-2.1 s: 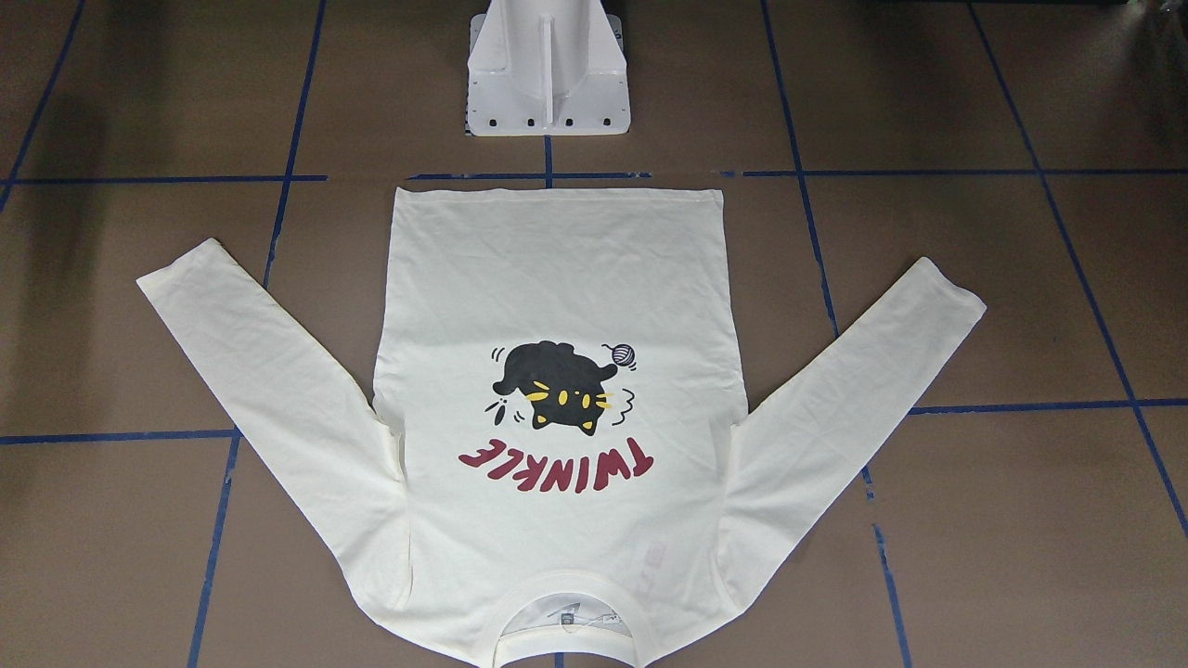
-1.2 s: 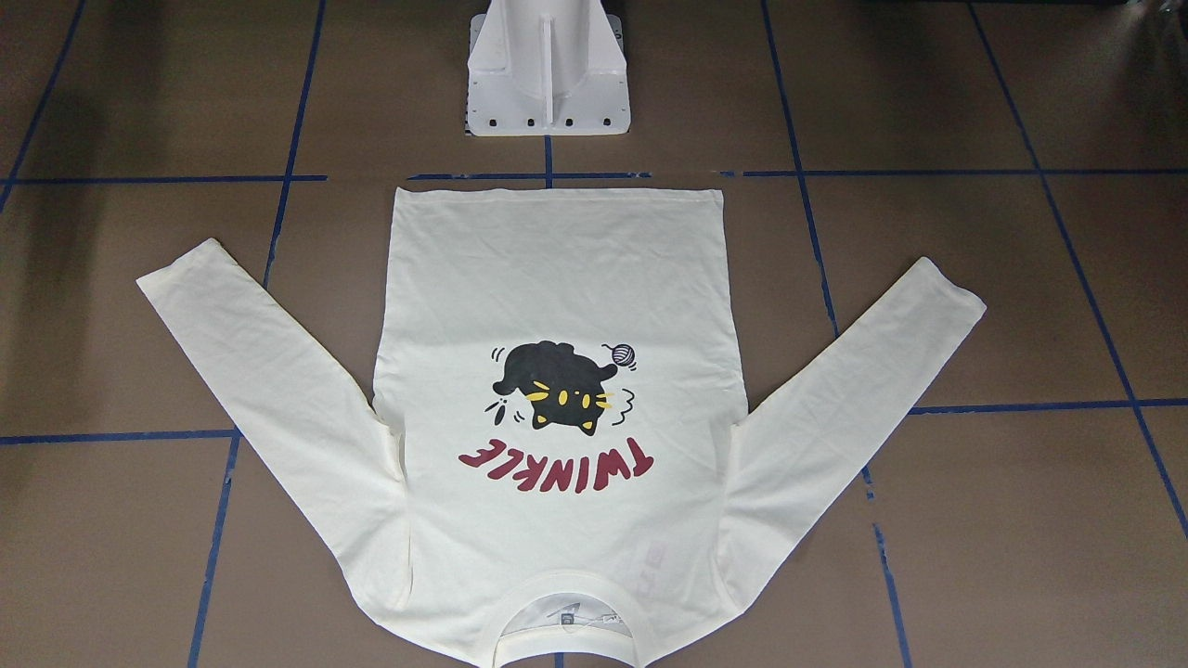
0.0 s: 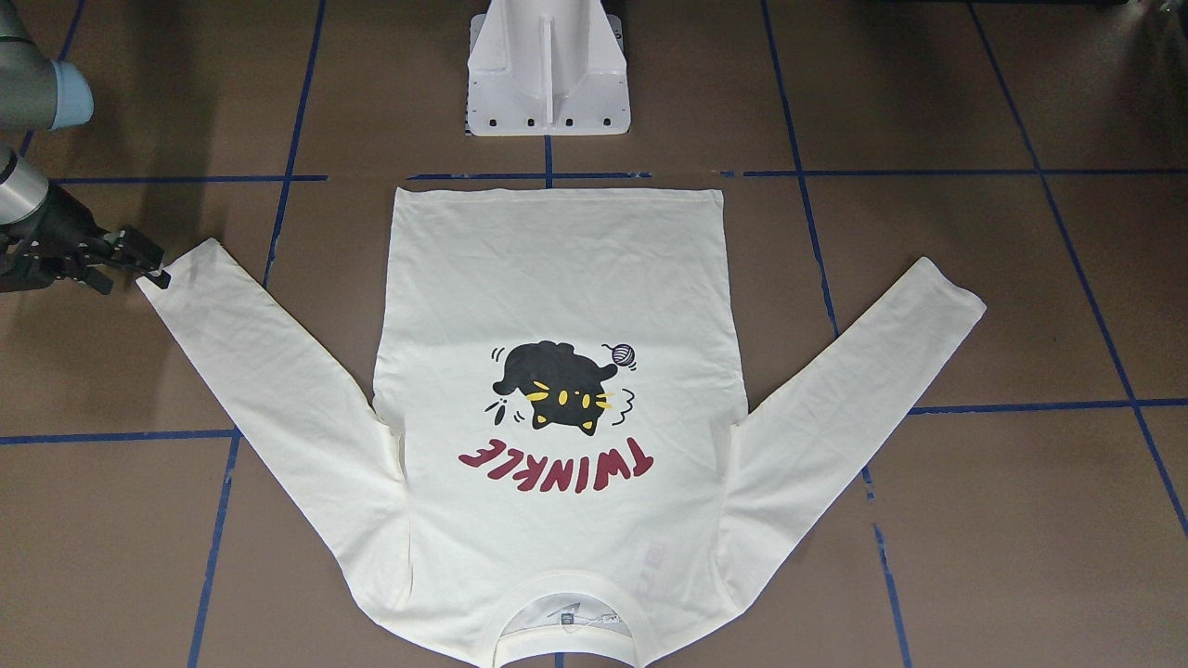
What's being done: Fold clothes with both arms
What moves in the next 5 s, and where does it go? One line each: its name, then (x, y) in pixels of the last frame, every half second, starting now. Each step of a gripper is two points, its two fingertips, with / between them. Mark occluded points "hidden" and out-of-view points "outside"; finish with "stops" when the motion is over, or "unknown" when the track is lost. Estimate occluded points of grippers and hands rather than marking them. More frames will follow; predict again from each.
white long-sleeved shirt: (559, 423) (559, 423) (559, 423) (564, 426) (575, 431) (583, 432) stops
robot's left gripper: outside outside outside outside outside outside outside/(1186, 239) (1115, 293)/(1053, 273) (1051, 311)/(994, 301) (1020, 311)/(977, 305) (1012, 315)/(975, 309)
robot's right gripper: (170, 289)/(116, 294) (164, 288)/(128, 289) (148, 280)/(147, 280) (246, 294)/(245, 294) (445, 340)/(444, 340) (712, 361)/(712, 361) (784, 345)/(766, 347) (821, 317)/(742, 325) (615, 322)/(546, 323) (506, 306)/(443, 306) (499, 306)/(435, 305)

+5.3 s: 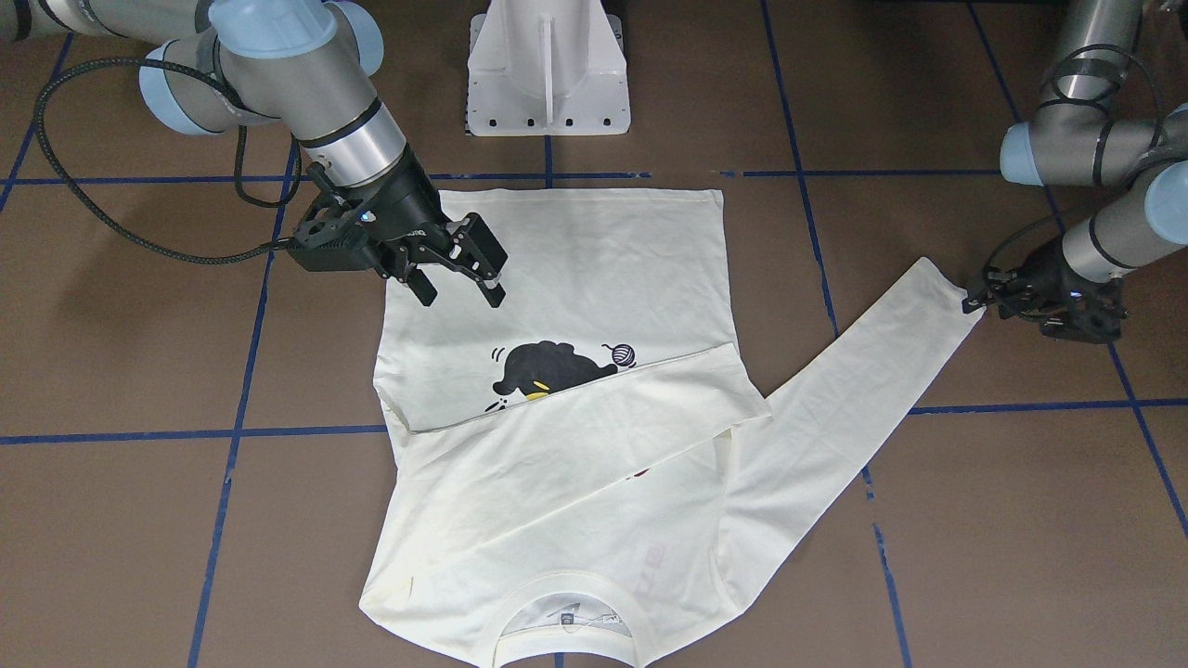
white long-sleeved shirt: (587, 430) (587, 430) (587, 430) (587, 430) (587, 430) (586, 431) (585, 432) (580, 432) (568, 431) stops
robot's left gripper: (1000, 316)/(966, 311) (982, 315)/(966, 312) (974, 311)/(973, 311) (1005, 316)/(974, 312) (1004, 316)/(969, 311) (993, 314)/(966, 310) (956, 303)/(955, 302) (843, 282)/(841, 282) (523, 306)/(521, 306) (419, 371)/(416, 371) (535, 350)/(483, 344)
robot's right gripper: (499, 306)/(436, 306) (501, 306)/(438, 305) (503, 305)/(439, 305) (501, 306)/(437, 306) (500, 306)/(436, 306) (497, 306)/(433, 306) (491, 310)/(428, 309) (387, 319)/(324, 317) (203, 322)/(138, 323) (183, 322)/(118, 323) (300, 299)/(239, 296)

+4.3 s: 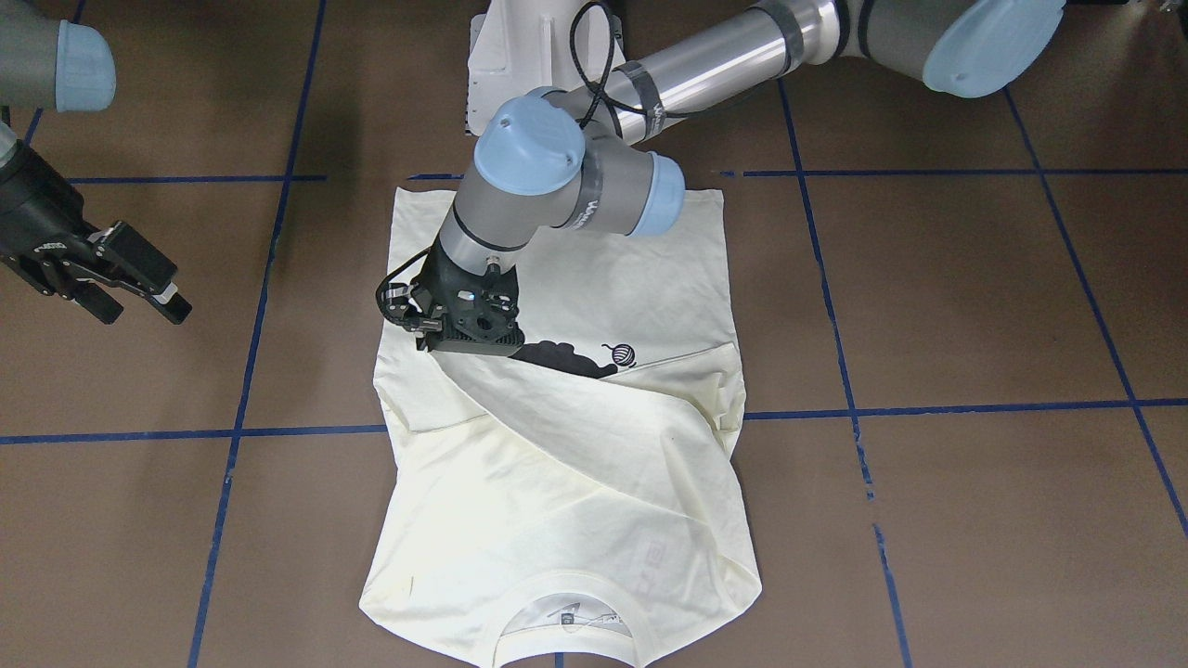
robot's left gripper: (425, 347)/(423, 347) (459, 372)/(425, 369) (636, 318)/(587, 308) (687, 290)/(638, 278) (689, 287)/(637, 274) (688, 285)/(635, 272) (691, 280)/(638, 268) (725, 228)/(677, 232) (736, 196)/(695, 206) stops
robot's right gripper: (182, 321)/(118, 322) (235, 319)/(171, 317) (393, 261)/(337, 256) (460, 204)/(415, 196) (442, 198)/(403, 189) (415, 202)/(380, 192) (402, 197)/(401, 197) (412, 185)/(412, 185) stops

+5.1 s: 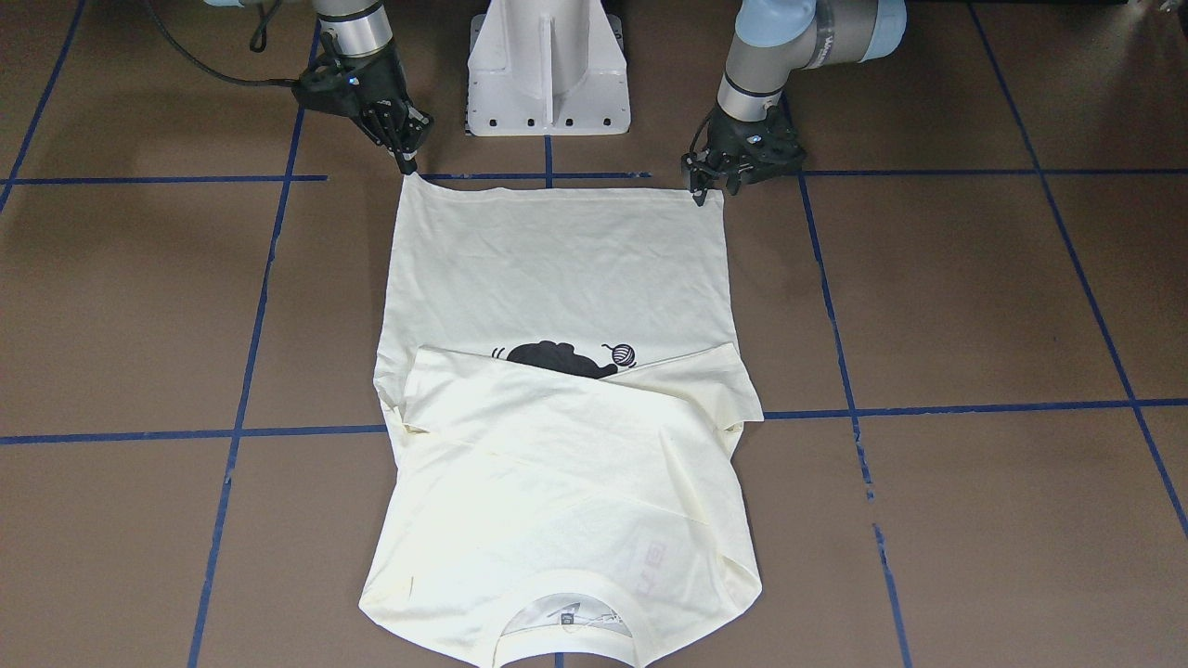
white long-sleeved shirt: (561, 430) (561, 430) (561, 430) (561, 430) (561, 430) (561, 422) (563, 391) (564, 361) (568, 397) (572, 424) (576, 438)
robot's left gripper: (729, 196)/(698, 206) (726, 192)/(700, 200) (727, 192)/(701, 200) (727, 193)/(703, 201) (723, 195)/(706, 201) (713, 193)/(712, 193) (698, 123)/(697, 123) (687, 115)/(686, 115) (712, 240)/(711, 240) (768, 395)/(767, 395) (781, 449)/(781, 449)
robot's right gripper: (411, 177)/(411, 177) (410, 177)/(410, 177) (407, 178)/(407, 178) (406, 179)/(406, 179) (406, 179)/(406, 179) (406, 179)/(406, 179) (390, 147)/(390, 147) (394, 145)/(393, 145) (392, 281)/(392, 281) (364, 440)/(364, 440) (382, 522)/(382, 522)

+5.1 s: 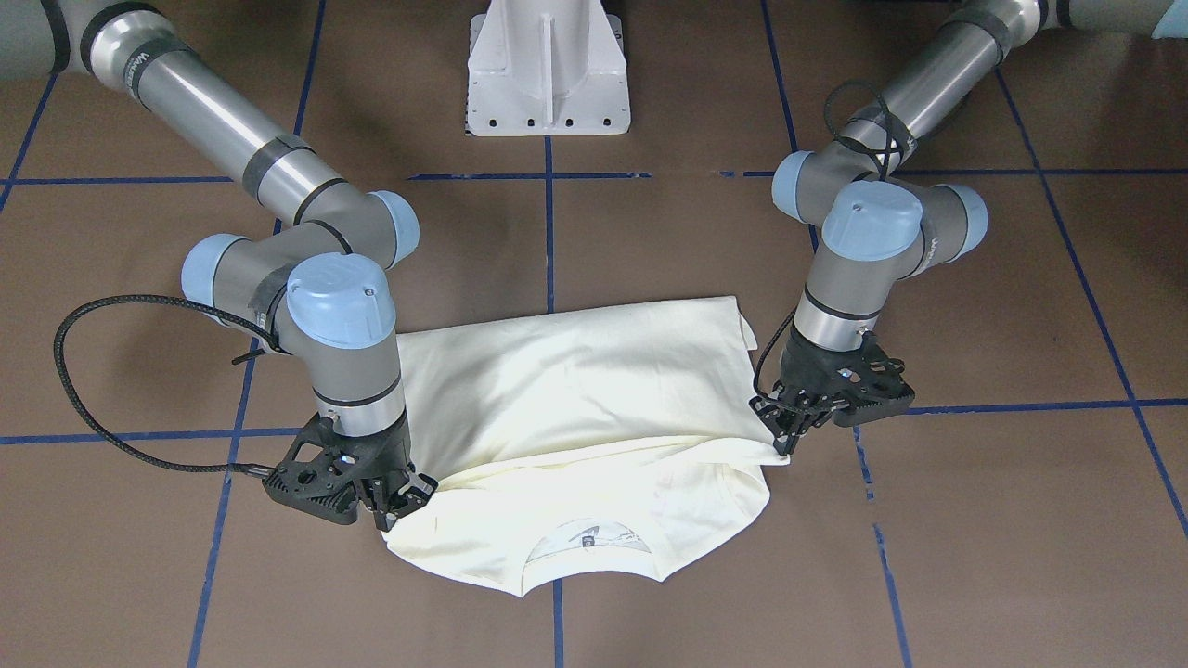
white long-sleeved shirt: (577, 442) (577, 442) (577, 442) (577, 442) (566, 424) (538, 381) (510, 338) (489, 296) (480, 256) (475, 232) (475, 232)
robot's left gripper: (782, 454)/(781, 454) (777, 460)/(760, 462) (766, 452)/(736, 452) (766, 454)/(736, 454) (769, 456)/(739, 456) (771, 458)/(742, 458) (758, 450)/(732, 449) (696, 372)/(669, 364) (707, 309)/(672, 301) (707, 270)/(671, 275) (668, 247)/(634, 260)
robot's right gripper: (387, 530)/(386, 530) (411, 494)/(399, 491) (398, 363)/(368, 358) (394, 358)/(366, 346) (400, 352)/(376, 340) (389, 342)/(388, 341) (398, 226)/(398, 225) (425, 90)/(424, 90) (423, 66)/(409, 64) (385, 190)/(343, 175) (389, 283)/(344, 265)

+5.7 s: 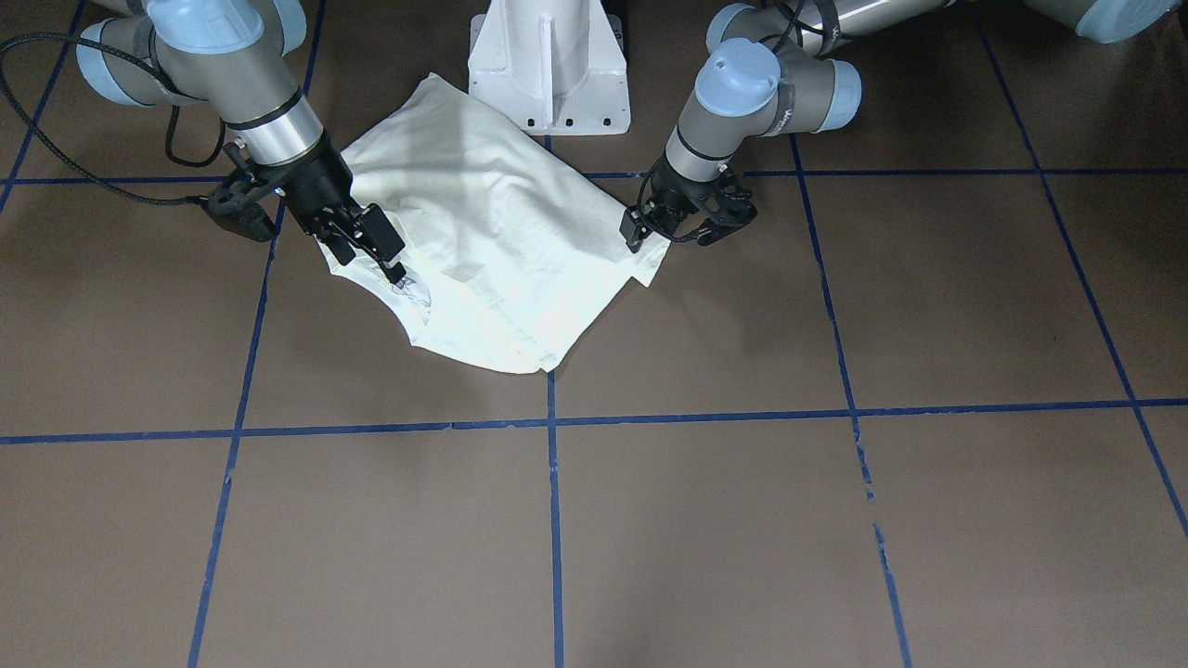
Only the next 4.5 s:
white long-sleeved shirt: (475, 232) (498, 247) (521, 262) (539, 295) (553, 346) stops
robot's left gripper: (664, 236)/(631, 251) (663, 243)/(649, 250) (685, 271)/(680, 273) (686, 429)/(681, 431) (668, 478)/(651, 484) (698, 399)/(664, 407) (714, 383)/(681, 391) (714, 384)/(681, 392) (714, 384)/(682, 391) (707, 352)/(676, 358)
robot's right gripper: (399, 283)/(352, 267) (400, 285)/(353, 269) (411, 287)/(363, 272) (454, 269)/(405, 259) (481, 251)/(431, 245) (499, 223)/(450, 216) (483, 219)/(450, 212) (475, 220)/(449, 213) (465, 215)/(464, 215) (471, 197)/(470, 196)

